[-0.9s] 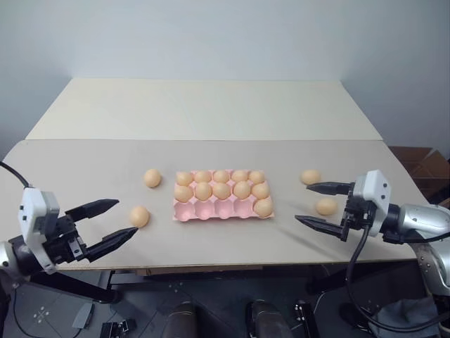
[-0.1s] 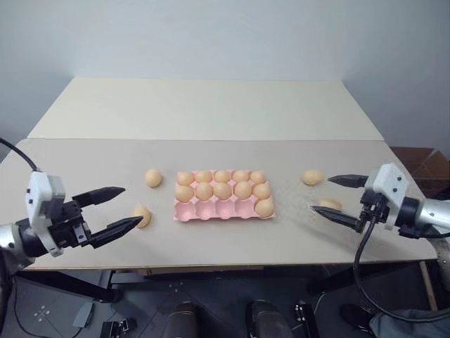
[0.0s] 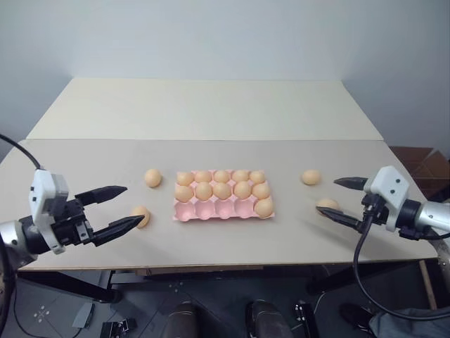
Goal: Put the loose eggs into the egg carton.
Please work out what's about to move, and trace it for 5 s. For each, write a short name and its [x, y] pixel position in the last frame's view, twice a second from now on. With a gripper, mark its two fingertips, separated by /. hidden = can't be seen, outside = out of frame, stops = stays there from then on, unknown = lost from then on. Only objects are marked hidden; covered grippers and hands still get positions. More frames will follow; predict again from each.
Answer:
light brown egg: [327, 207] [324, 203] [303, 193] [244, 193] [243, 202] [241, 205] [241, 205] [241, 206] hidden [244, 206] [241, 206]
light brown egg: [311, 177] [308, 176] [305, 175] [308, 176] [308, 176] [305, 176] [306, 176] [304, 172] [254, 185] [222, 202] [220, 207]
left gripper: [128, 188]/[146, 215] [134, 188]/[150, 215] [137, 189]/[153, 217] [135, 189]/[150, 217] [119, 192]/[136, 219] [95, 200]/[112, 228] [108, 194]/[125, 221] [116, 193]/[133, 220] [117, 193]/[135, 220] [118, 192]/[136, 219] [91, 209]/[113, 232]
right gripper: [333, 182]/[316, 207] [328, 188]/[313, 206] [307, 185]/[292, 198] [255, 182]/[241, 201] [289, 180]/[272, 206] [339, 186]/[320, 213] [326, 171]/[306, 192] [306, 162]/[291, 176] [252, 175]/[241, 189] [240, 174]/[226, 198] [295, 182]/[281, 211]

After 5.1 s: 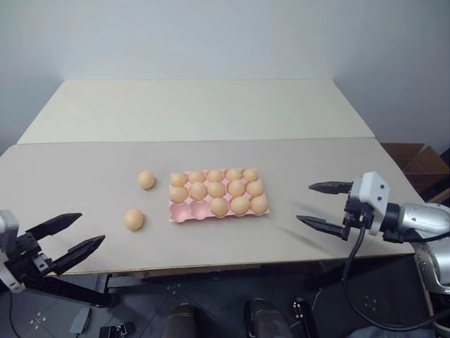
light brown egg: [134, 220] [136, 218] [136, 218] [159, 214] [190, 209] [198, 209] [205, 208] stops
light brown egg: [146, 180] [149, 180] [149, 180] [150, 179] [150, 178] [145, 181] [153, 177] [154, 177] [151, 177] [156, 167] [175, 191]
left gripper: [82, 214]/[105, 236] [101, 223]/[125, 236] [131, 210]/[153, 217] [154, 202]/[173, 213] [186, 193]/[204, 212] [144, 173]/[165, 195] [92, 210]/[120, 228] [122, 166]/[149, 177] [144, 169]/[164, 175] [162, 158]/[175, 166] [171, 163]/[185, 180]
right gripper: [308, 187]/[296, 216] [300, 185]/[288, 215] [297, 180]/[285, 211] [296, 181]/[283, 213] [295, 182]/[281, 214] [294, 182]/[280, 213] [296, 182]/[283, 212] [294, 178]/[281, 208] [296, 172]/[280, 203] [297, 169]/[279, 199] [296, 169]/[278, 199]

